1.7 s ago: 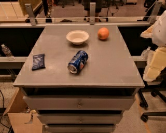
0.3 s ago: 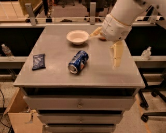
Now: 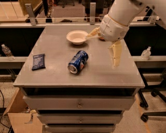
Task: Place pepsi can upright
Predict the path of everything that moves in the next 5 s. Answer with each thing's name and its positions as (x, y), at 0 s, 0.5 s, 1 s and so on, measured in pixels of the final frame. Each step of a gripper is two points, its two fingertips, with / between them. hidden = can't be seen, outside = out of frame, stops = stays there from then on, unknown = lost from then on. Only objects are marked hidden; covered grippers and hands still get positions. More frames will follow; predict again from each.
robot gripper: (85, 38)/(114, 68) (80, 37)/(111, 66) (67, 36)/(101, 62) (55, 38)/(91, 61) (53, 43)/(87, 64) (55, 47)/(87, 68) (55, 50)/(87, 71) (57, 55)/(86, 72) (62, 62)/(83, 73) (66, 65)/(80, 72) (69, 61)/(81, 69)

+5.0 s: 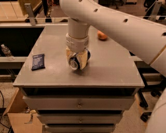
blue Pepsi can: (79, 59) (83, 54) (85, 52) (85, 51) (82, 48) (78, 44) (76, 44) (76, 46) (76, 51) (77, 54) (77, 54)
robot gripper: (69, 61)/(81, 69) (74, 53)/(86, 64) (75, 49)/(86, 61) (75, 45)/(83, 59) (73, 40)/(78, 55) (69, 36)/(72, 51) (68, 35)/(69, 49) (68, 36)/(68, 49) (72, 40)/(68, 53) (74, 43)/(70, 55) (74, 43)/(70, 55)

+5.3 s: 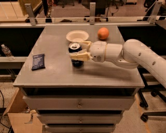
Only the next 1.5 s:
robot gripper: (74, 43)/(69, 55) (75, 42)/(69, 56) (79, 38)/(69, 62) (83, 36)/(71, 65)

